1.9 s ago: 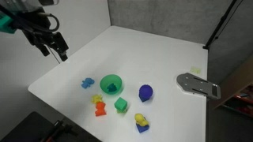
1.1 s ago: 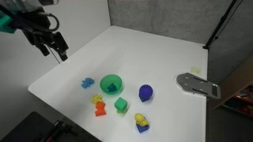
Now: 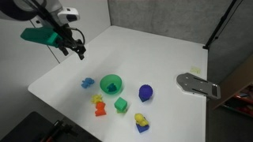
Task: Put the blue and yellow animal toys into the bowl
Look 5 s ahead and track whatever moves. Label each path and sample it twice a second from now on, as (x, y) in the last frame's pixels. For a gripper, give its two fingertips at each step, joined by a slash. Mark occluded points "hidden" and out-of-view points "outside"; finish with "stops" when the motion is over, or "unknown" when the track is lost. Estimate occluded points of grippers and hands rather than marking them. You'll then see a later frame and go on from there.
blue animal toy: (88, 83) (88, 83) (88, 83) (88, 83) (88, 83) (88, 83) (88, 83) (88, 82) (87, 77) (91, 66) (102, 63)
gripper: (82, 59)/(68, 56) (87, 65)/(75, 61) (88, 71)/(77, 67) (90, 74)/(81, 71) (92, 78)/(84, 74) (93, 81)/(85, 77) (93, 83)/(86, 79) (92, 82)/(88, 79) (91, 77)/(88, 75) (94, 65)/(92, 63) (107, 63)/(104, 60)

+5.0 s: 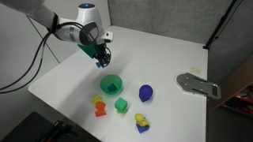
blue animal toy: (102, 63) (110, 69) (111, 74) (112, 80) (112, 84) hidden hidden hidden hidden hidden hidden
gripper: (107, 63)/(104, 60) (115, 69)/(112, 66) (116, 72)/(110, 65) (116, 70)/(109, 63) (117, 72)/(109, 63) (129, 84)/(119, 74) (142, 106)/(129, 93) (148, 120)/(134, 107) (149, 125)/(135, 113) (149, 125)/(135, 113) (148, 123)/(134, 111)

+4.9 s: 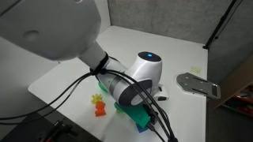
yellow animal toy: hidden hidden hidden hidden (132, 100) (118, 89) (110, 82) (106, 78) stops
gripper: (148, 124)/(134, 112) (147, 124)/(135, 113) (143, 123)/(137, 116) (141, 116)/(135, 110) (132, 100)/(126, 96) (119, 89)/(113, 87) (111, 82)/(105, 80) (107, 78)/(101, 76) (105, 76)/(99, 75) (106, 77)/(98, 76) (109, 75)/(98, 74)

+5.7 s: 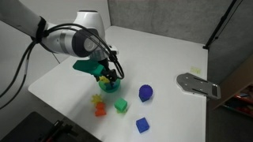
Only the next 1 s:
gripper: (112, 85)/(99, 81) (104, 93)/(89, 87) (92, 81)/(75, 73)

